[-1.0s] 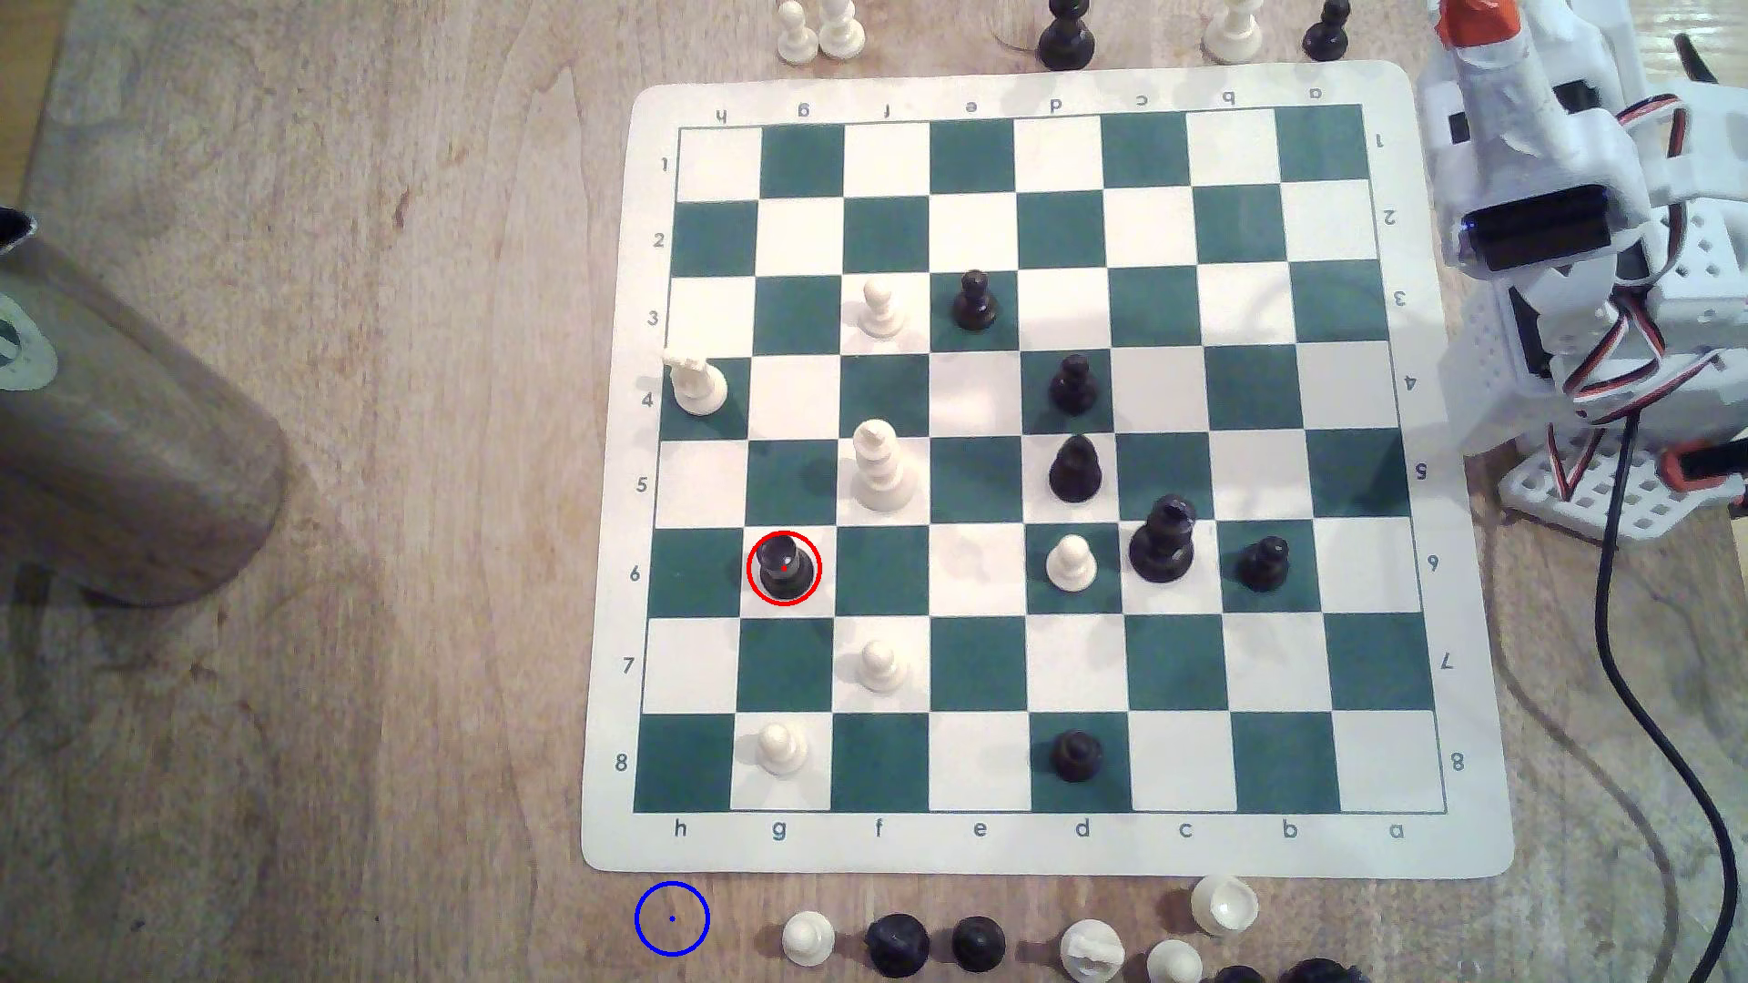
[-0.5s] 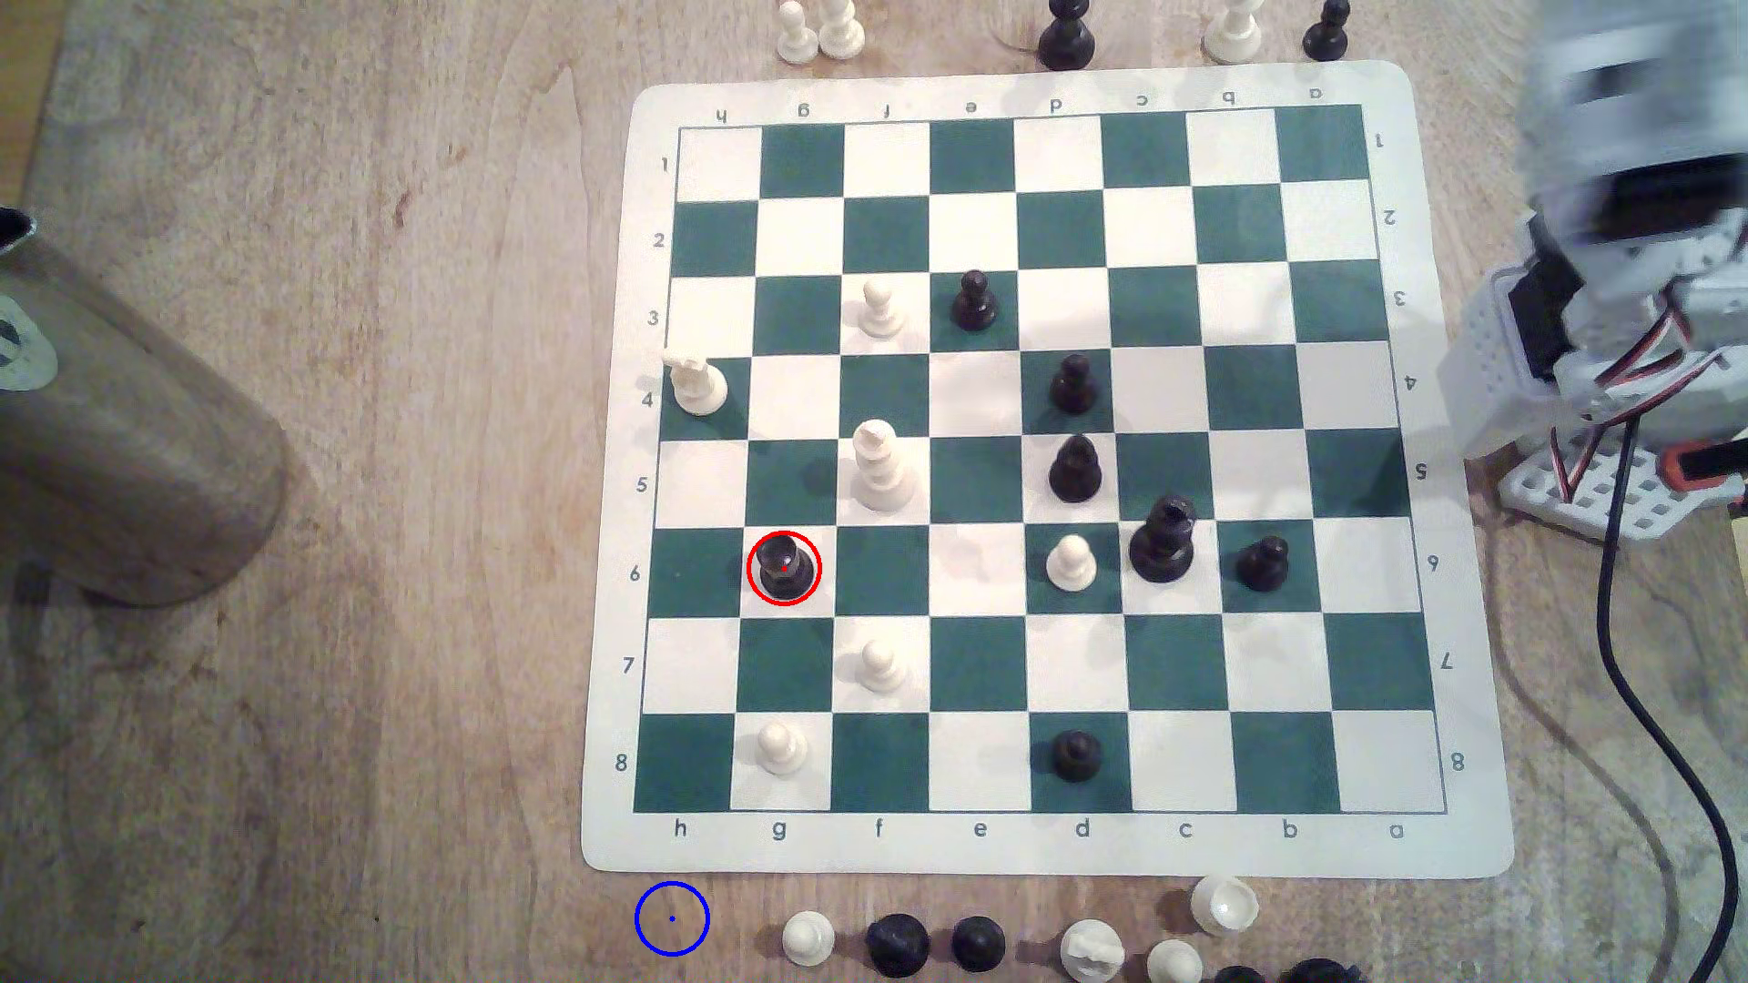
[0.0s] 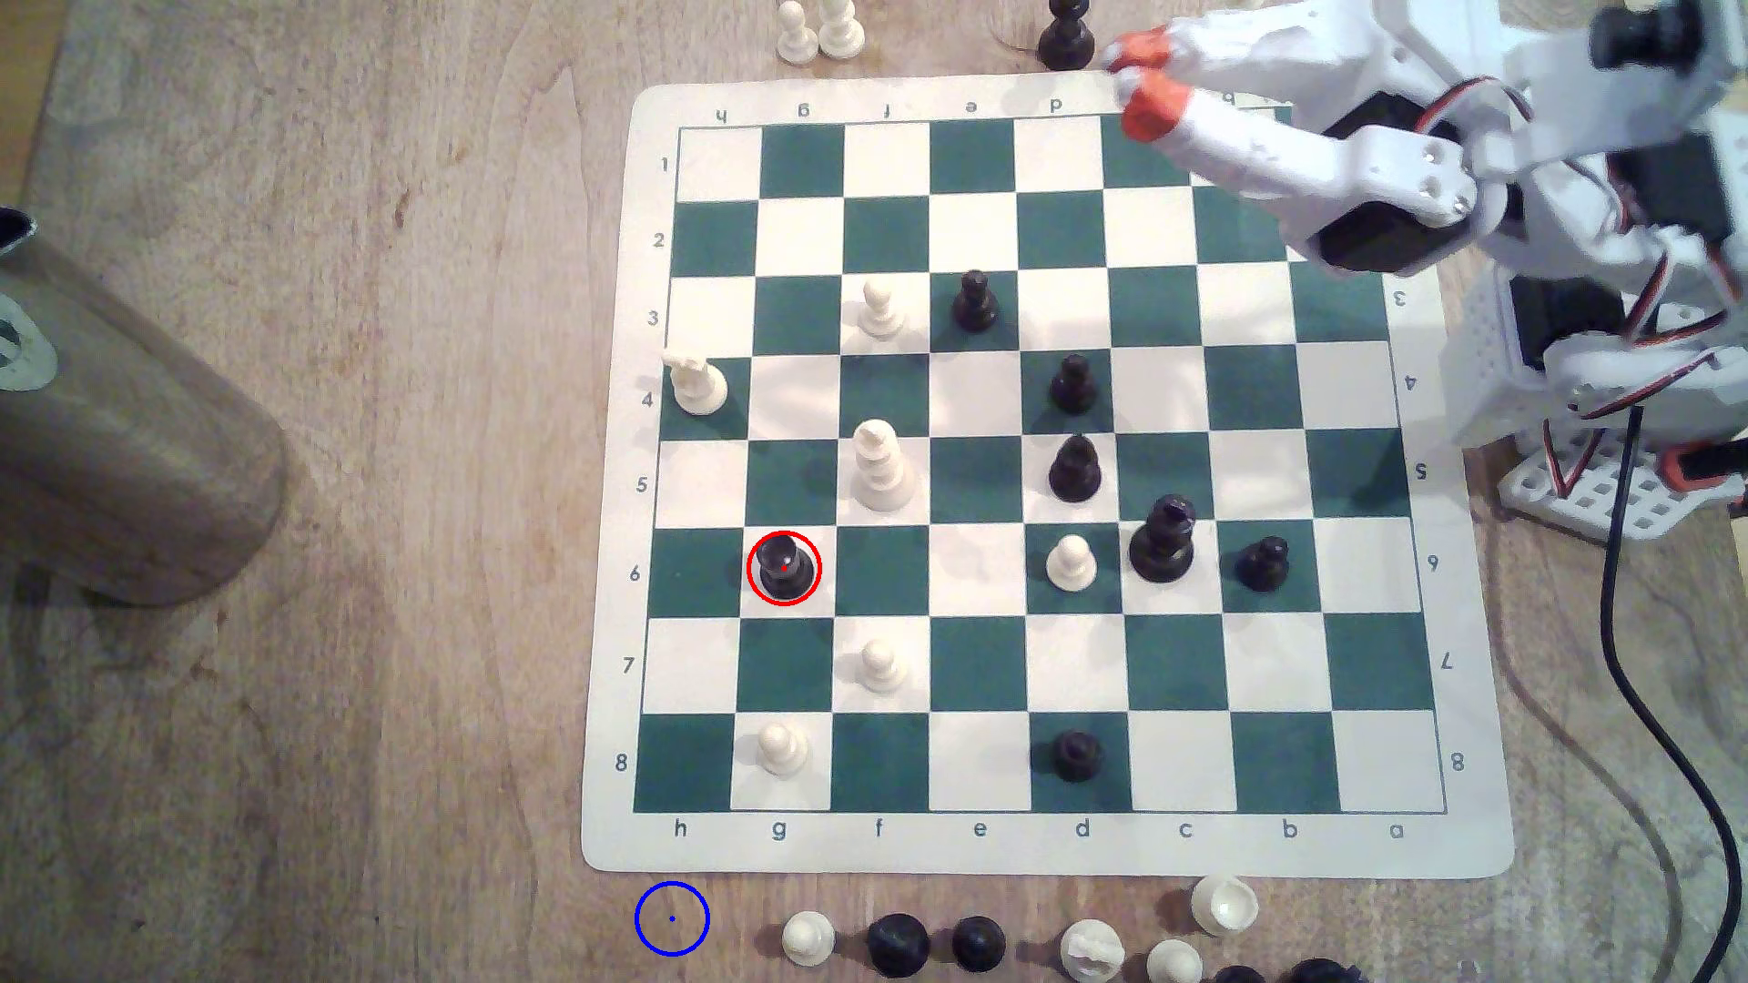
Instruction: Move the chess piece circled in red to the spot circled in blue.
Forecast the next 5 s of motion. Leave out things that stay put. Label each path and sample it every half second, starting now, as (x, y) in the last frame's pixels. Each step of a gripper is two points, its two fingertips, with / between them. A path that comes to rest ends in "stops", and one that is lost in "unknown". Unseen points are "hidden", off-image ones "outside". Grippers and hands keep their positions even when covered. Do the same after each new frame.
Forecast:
black chess piece: (787, 565) (787, 565) (787, 565) (787, 565) (787, 565) (787, 565) (787, 565) (787, 565) (784, 562) (781, 557) (734, 602)
gripper: (1109, 117)/(1109, 116) (933, 326)/(932, 325) (852, 457)/(843, 408) (787, 517)/(780, 455) (779, 544)/(769, 480) (774, 546)/(765, 486) (751, 564)/(741, 503) (754, 578)/(743, 520) (762, 585)/(754, 538) (766, 592)/(761, 569) (762, 598)/(758, 574)

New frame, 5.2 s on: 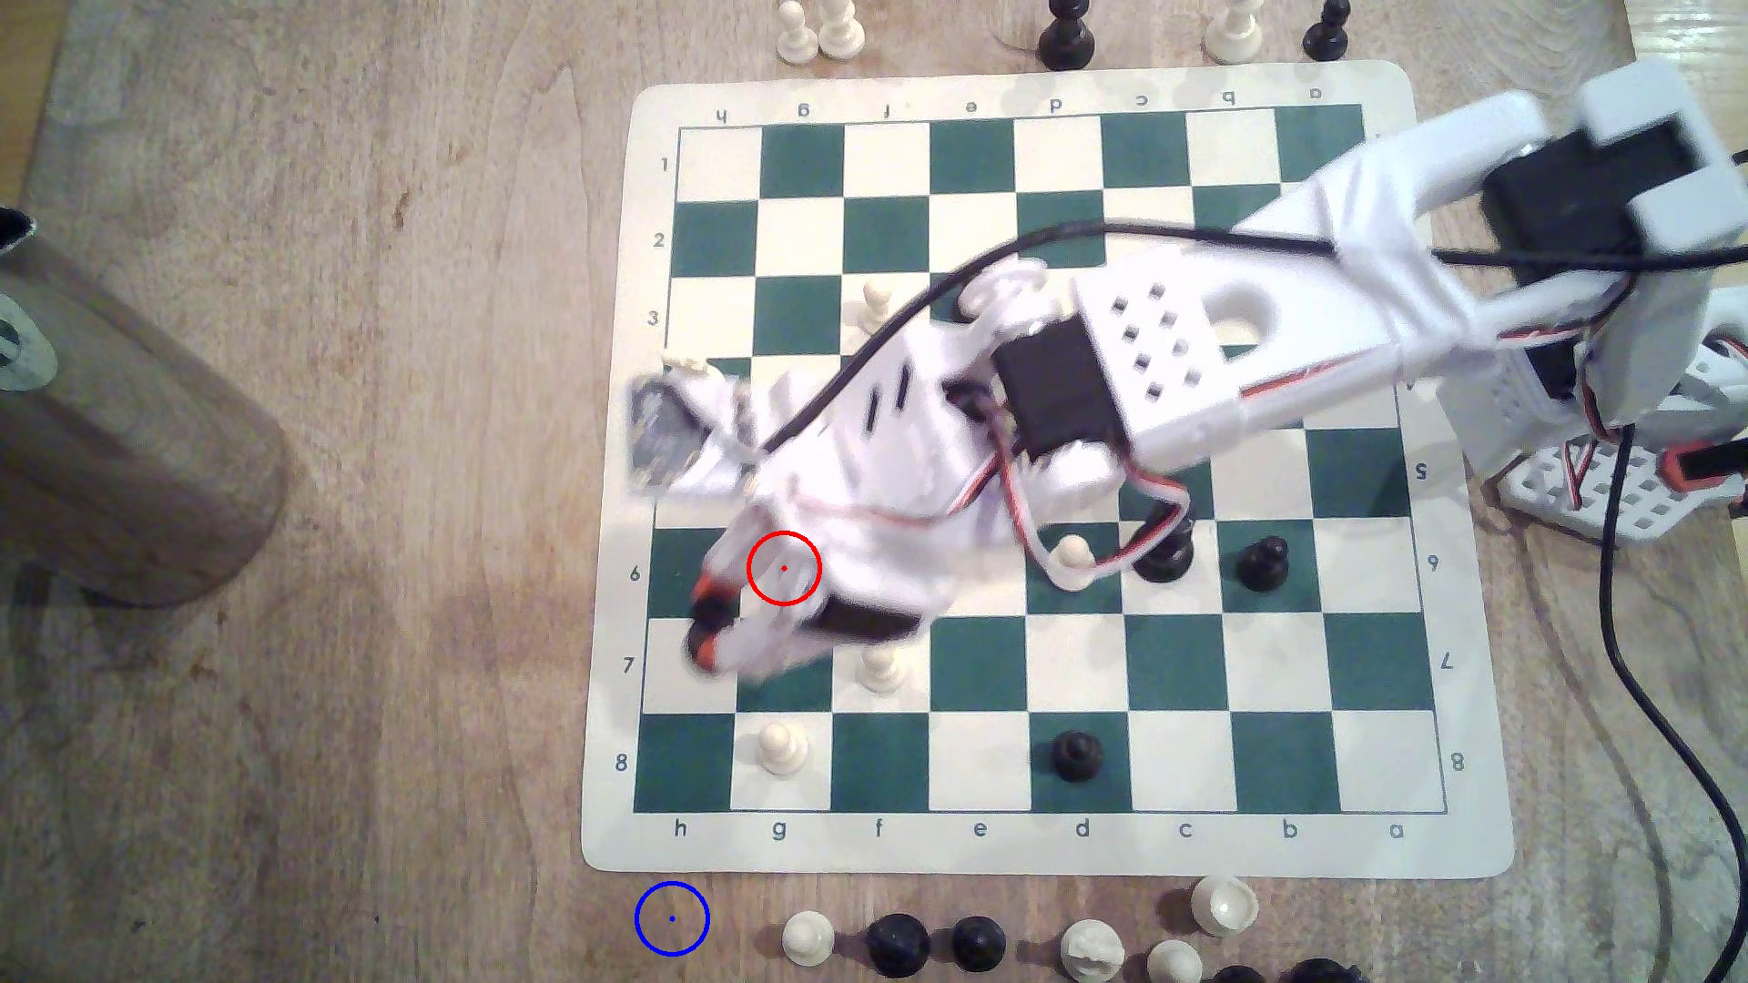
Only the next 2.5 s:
black chess piece: (716, 620) (655, 778) (650, 849) (662, 882) (667, 902) (669, 907)
gripper: (709, 663)/(704, 637) (656, 812)/(649, 786) (655, 895)/(646, 869) (654, 926)/(645, 900) (670, 937)/(661, 912) (677, 937)/(668, 912)

